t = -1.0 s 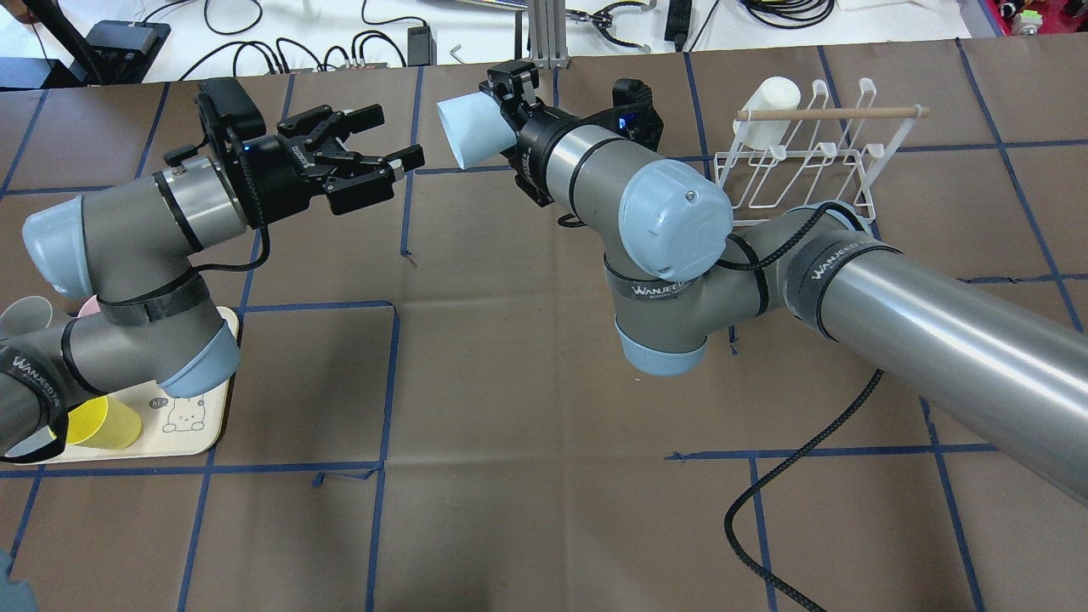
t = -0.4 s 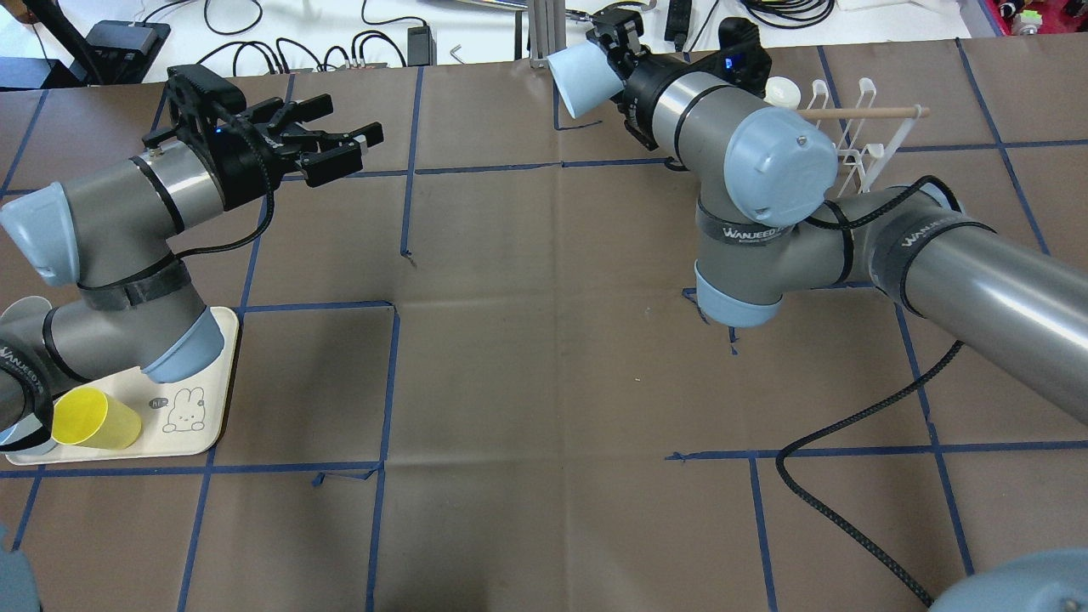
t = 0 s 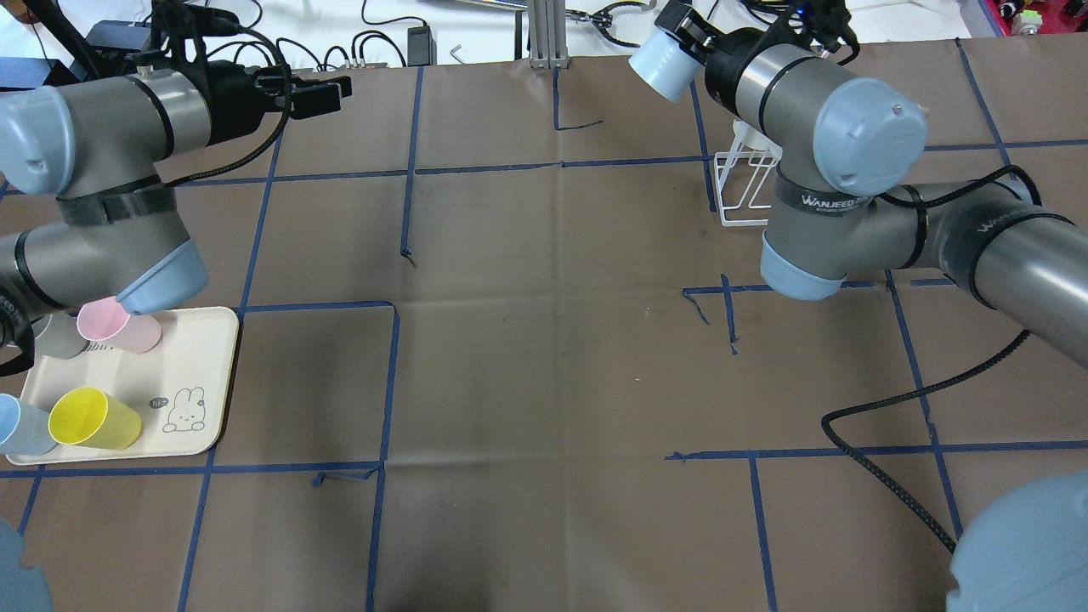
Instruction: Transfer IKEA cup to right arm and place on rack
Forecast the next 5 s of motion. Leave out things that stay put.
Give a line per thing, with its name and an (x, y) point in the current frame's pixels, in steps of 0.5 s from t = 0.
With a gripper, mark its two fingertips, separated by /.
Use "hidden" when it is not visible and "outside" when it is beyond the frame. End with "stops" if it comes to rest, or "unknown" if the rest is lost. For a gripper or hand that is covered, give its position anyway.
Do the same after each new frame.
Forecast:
light blue cup: (665, 63) (763, 46) (862, 32) (887, 35) (884, 45) (875, 69) (865, 100) (853, 106) stops
robot's left gripper: (293, 73)/(347, 85) (290, 71)/(355, 76) (260, 137)/(336, 140) (252, 211)/(332, 211) (239, 212)/(321, 213) stops
robot's right gripper: (664, 17)/(698, 49) (762, 2)/(810, 8) outside (874, 1)/outside (867, 17)/(915, 12) (856, 39)/(904, 35) (849, 44)/(904, 41) (850, 35)/(916, 32) (851, 5)/outside (813, 25)/(884, 19) (761, 89)/(835, 83)

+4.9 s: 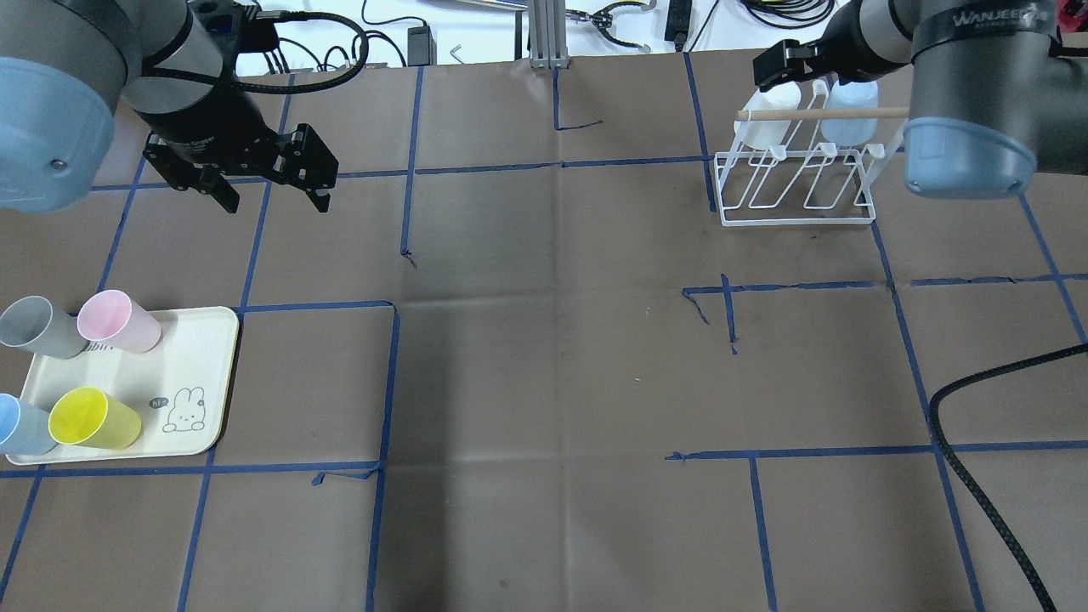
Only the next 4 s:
robot's right gripper: (766, 82)/(839, 76) (739, 157)/(818, 153) (747, 221)/(839, 218) stops

